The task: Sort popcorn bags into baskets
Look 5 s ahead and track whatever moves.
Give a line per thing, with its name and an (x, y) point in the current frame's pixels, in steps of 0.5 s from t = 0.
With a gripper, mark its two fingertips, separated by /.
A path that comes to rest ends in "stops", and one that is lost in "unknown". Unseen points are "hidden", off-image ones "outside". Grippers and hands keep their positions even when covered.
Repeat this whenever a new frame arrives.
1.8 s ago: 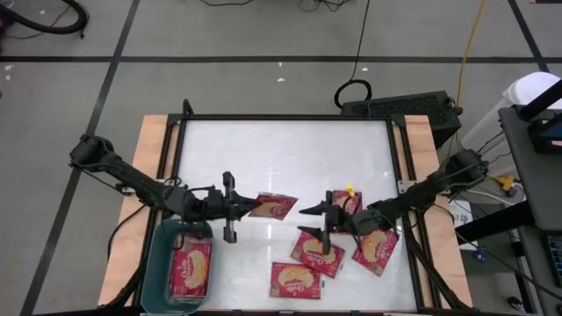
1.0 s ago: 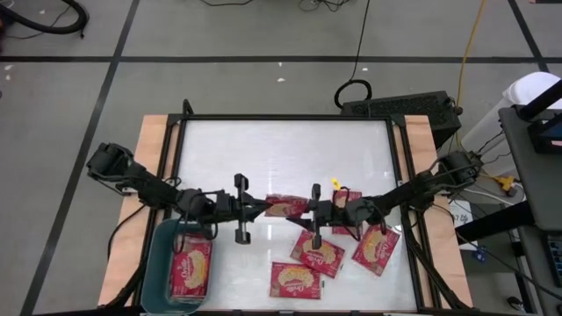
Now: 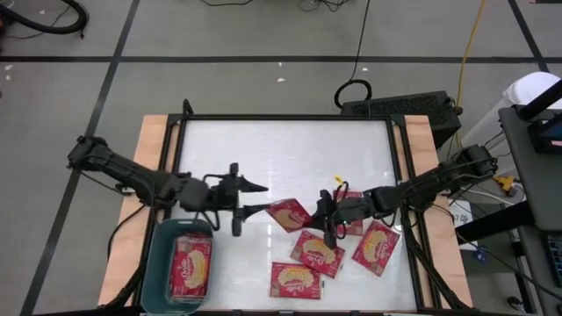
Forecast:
red popcorn bag: (290, 215) (293, 217) (296, 220) (294, 218) (275, 212) (263, 187) (280, 183) (283, 188) (284, 196) (283, 207) (283, 219)
robot's left gripper: (269, 190)/(270, 206) (299, 196)/(300, 211) (299, 204)/(299, 215) (296, 211)/(296, 213) (266, 206)/(267, 208) (252, 190)/(254, 192) (268, 186)/(270, 188) (270, 190)/(273, 194) (253, 194)/(258, 205) (273, 200)/(278, 215) (274, 217)/(274, 218)
robot's right gripper: (302, 225)/(302, 224) (311, 230)/(311, 230) (315, 230)/(315, 230) (313, 226)/(313, 224) (304, 217)/(305, 206) (287, 214)/(287, 202) (282, 196)/(282, 183) (286, 194)/(286, 190) (280, 205)/(280, 204) (281, 219)/(281, 219) (282, 221)/(282, 219)

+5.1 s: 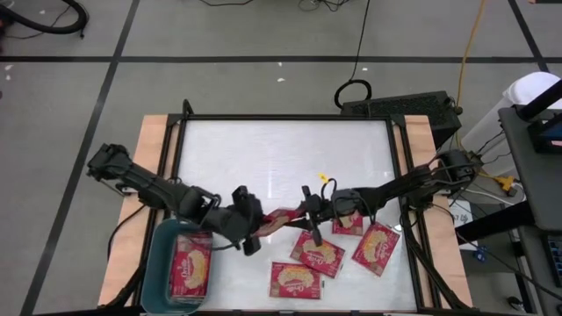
red popcorn bag: (276, 222) (238, 246) (195, 251) (191, 253) (188, 254) (186, 257) (188, 261) (190, 265) stops
robot's left gripper: (270, 220)/(271, 222) (233, 241)/(234, 244) (190, 246)/(191, 247) (183, 251)/(184, 252) (183, 249)/(185, 251) (182, 248)/(184, 250) (183, 227)/(191, 234) (212, 209)/(218, 219) (232, 210)/(238, 220) (243, 209)/(249, 220) (246, 209)/(251, 219)
robot's right gripper: (283, 222)/(283, 218) (289, 226)/(288, 217) (289, 226)/(287, 218) (288, 225)/(287, 217) (291, 237)/(289, 229) (295, 247)/(293, 239) (297, 249)/(295, 240) (316, 272)/(314, 262) (339, 282)/(336, 271) (339, 275)/(333, 260) (329, 268)/(327, 264)

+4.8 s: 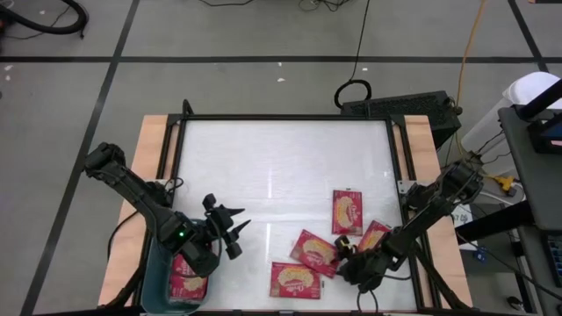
red popcorn bag: (317, 254) (310, 241) (304, 233) (302, 233) (301, 233) (299, 233) (297, 234) (296, 239) (301, 244) (302, 245) (306, 241)
robot's left gripper: (246, 209)/(251, 220) (248, 207)/(253, 218) (263, 220)/(266, 231) (277, 223)/(279, 234) (290, 228)/(290, 239) (289, 229)/(284, 236) (291, 230)/(289, 231) (289, 236)/(288, 236) (297, 242)/(296, 242) (297, 243)/(296, 242) (297, 235)/(293, 234)
robot's right gripper: (336, 272)/(331, 262) (319, 263)/(318, 263) (308, 245)/(308, 245) (308, 236)/(308, 236) (316, 232)/(316, 231) (312, 234)/(313, 234) (308, 237)/(308, 236) (311, 240)/(311, 234) (308, 229)/(306, 216) (306, 242)/(302, 231) (302, 235)/(302, 234)

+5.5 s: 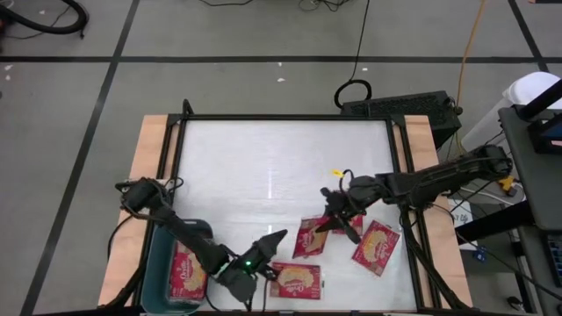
red popcorn bag: (311, 237) (302, 230) (289, 232) (287, 232) (275, 233) (246, 238) (201, 245) (181, 262) (183, 265) (185, 268) (184, 270)
robot's left gripper: (288, 230)/(284, 233) (269, 213)/(276, 230) (271, 223)/(274, 239) (276, 222)/(279, 233) (275, 229)/(276, 232) (239, 235)/(240, 237) (196, 245)/(197, 246) (180, 258)/(182, 259) (180, 257)/(181, 258) (175, 255)/(180, 258) (190, 253)/(194, 259)
robot's right gripper: (315, 230)/(314, 230) (308, 223)/(308, 222) (291, 230)/(291, 229) (289, 230)/(289, 229) (290, 228)/(289, 222) (289, 225)/(288, 210) (290, 223)/(288, 209) (289, 223)/(288, 209) (290, 224)/(289, 210) (290, 227)/(289, 214) (291, 231)/(289, 217)

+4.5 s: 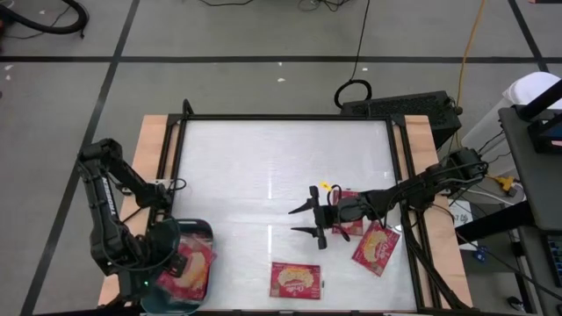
red popcorn bag: (185, 268) (184, 270) (182, 272) (180, 274) stops
red popcorn bag: (295, 281) (295, 281) (295, 281) (295, 281) (295, 281) (295, 281) (295, 281) (295, 281) (289, 257) (286, 244) (287, 240)
robot's left gripper: (175, 255)/(180, 258) (190, 253)/(194, 259) (195, 256)/(198, 263) (178, 255)/(182, 261) (208, 253)/(211, 260) (200, 256)/(202, 263) (214, 257)/(214, 266) (240, 240)/(242, 248) (249, 239)/(250, 247) (250, 236)/(252, 244) (254, 231)/(256, 239)
robot's right gripper: (290, 227)/(289, 214) (291, 231)/(289, 217) (291, 231)/(289, 217) (291, 232)/(289, 218) (291, 233)/(290, 219) (294, 237)/(294, 223) (308, 251)/(309, 239) (307, 297)/(306, 283) (289, 261)/(291, 249) (285, 233)/(290, 223) (269, 221)/(275, 207)

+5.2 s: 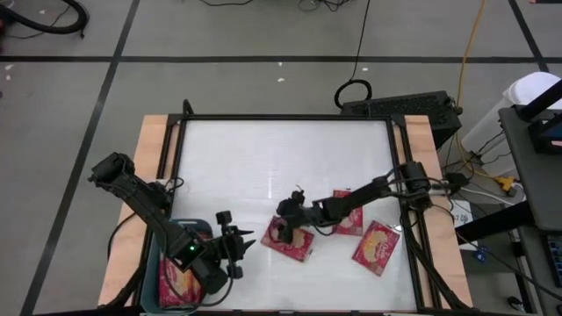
red popcorn bag: (287, 239) (284, 241) (285, 241) (285, 241) (285, 241) (284, 241) (283, 240) (282, 240) (285, 237) (292, 229) (290, 223)
robot's left gripper: (254, 231)/(256, 239) (256, 227)/(258, 234) (266, 222)/(268, 230) (269, 222)/(273, 238) (268, 221)/(270, 231) (267, 223)/(268, 228) (267, 222)/(268, 227) (267, 216)/(270, 224) (271, 228)/(273, 240) (274, 227)/(274, 227) (272, 220)/(272, 220)
robot's right gripper: (272, 224)/(277, 211) (274, 221)/(274, 220) (275, 216)/(275, 216) (276, 214)/(276, 214) (283, 227)/(284, 224) (275, 227)/(279, 217) (276, 220)/(276, 219) (275, 216)/(275, 216) (273, 217)/(273, 217) (279, 216)/(279, 215) (301, 223)/(303, 212)

